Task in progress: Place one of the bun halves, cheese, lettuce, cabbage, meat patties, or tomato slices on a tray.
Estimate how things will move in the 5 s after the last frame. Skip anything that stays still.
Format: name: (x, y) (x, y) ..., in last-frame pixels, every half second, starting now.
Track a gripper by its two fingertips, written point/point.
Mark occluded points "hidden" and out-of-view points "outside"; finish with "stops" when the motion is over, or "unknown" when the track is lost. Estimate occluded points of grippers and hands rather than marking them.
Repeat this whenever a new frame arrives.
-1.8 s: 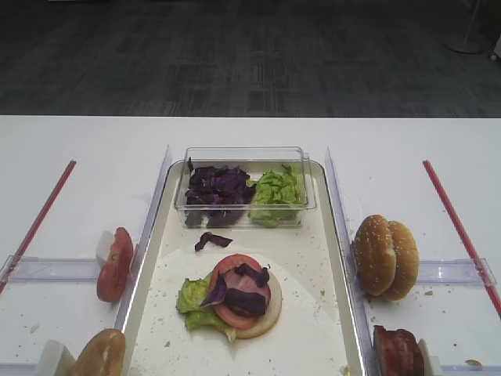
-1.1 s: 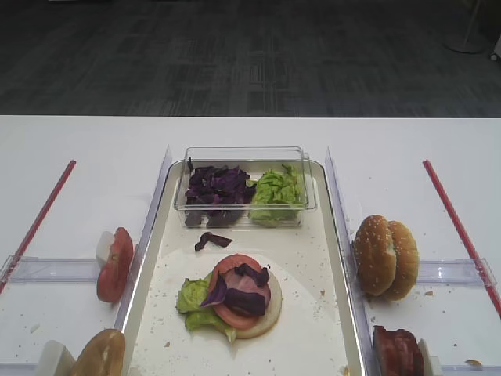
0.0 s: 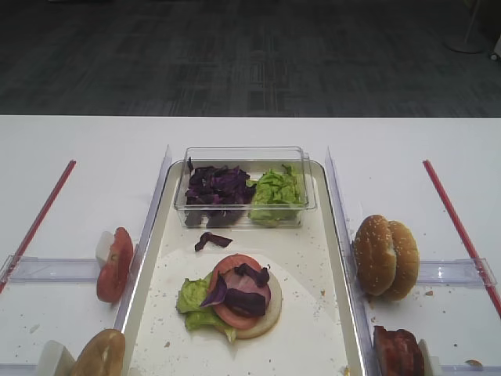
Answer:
robot's right gripper: outside (483, 197)/outside (470, 224)/outside (462, 229)/outside (402, 198)/(448, 199) (357, 206)/(402, 205) (348, 213)/(394, 212) (346, 240)/(391, 238) (346, 248)/(387, 246) (348, 243)/(382, 241) (352, 241)/(384, 239)

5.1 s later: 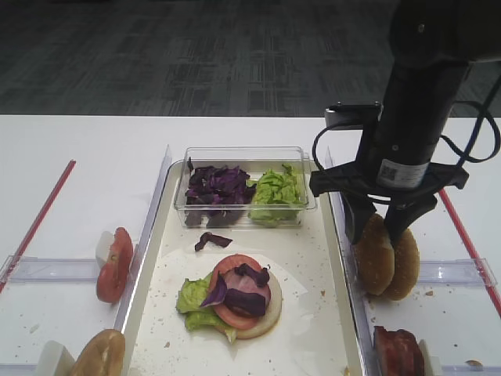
sesame bun top: (374, 255) (374, 255) (372, 255) (372, 254) (371, 252) (367, 237) (364, 219) (356, 214) (326, 194) (304, 242) (297, 251)
robot's right gripper: (352, 241)/(384, 238) (353, 246)/(382, 243) (360, 245)/(377, 243) (363, 245)/(374, 244) (363, 245)/(374, 244) (360, 230)/(371, 228) (356, 203)/(365, 203) (346, 204)/(356, 204) (320, 182)/(330, 182) (299, 227)/(308, 229) (293, 242)/(302, 244)

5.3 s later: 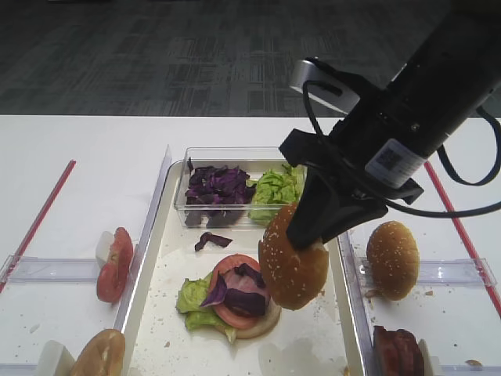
sesame bun top: (294, 256) (273, 254) (240, 251) (222, 280) (236, 268) (252, 249) (243, 254) (234, 259) (231, 264) (234, 268) (238, 272)
robot's right gripper: (290, 241)/(299, 243) (278, 235)/(287, 236) (235, 219)/(242, 221) (224, 271)/(230, 273) (245, 248)/(249, 250) (266, 236)/(270, 239) (263, 241)/(267, 246) (251, 250)/(255, 254) (240, 248)/(244, 253) (244, 255)/(248, 259) (248, 259)/(253, 264)

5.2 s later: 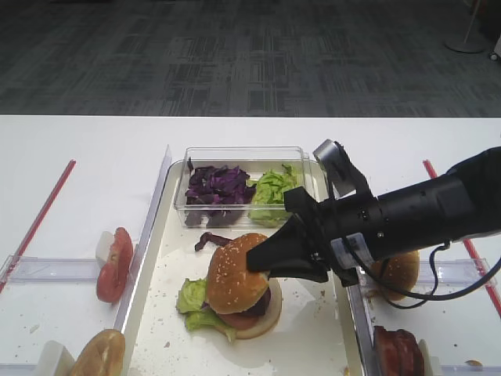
sesame bun top: (239, 273) (234, 286) (233, 285) (234, 282) (234, 280) (236, 280) (238, 282) stops
robot's right gripper: (249, 259)/(254, 264) (248, 276)/(253, 281) (248, 273)/(252, 278) (249, 268)/(254, 273) (251, 268)/(256, 273) (249, 265)/(258, 275) (242, 259)/(258, 278) (257, 247)/(273, 268) (263, 242)/(279, 261) (265, 247)/(281, 266) (257, 213)/(278, 231)

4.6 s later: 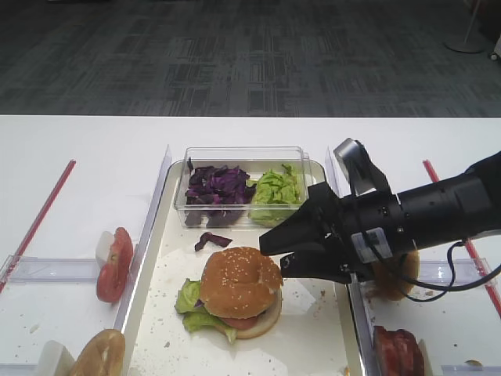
robot's right gripper: (264, 246)/(280, 265) (258, 206)/(281, 224) (300, 179)/(332, 185) (356, 193)/(393, 189) (387, 198)/(426, 189) (392, 197)/(433, 189) (435, 182)/(479, 180) (461, 184)/outside (474, 166)/outside outside outside

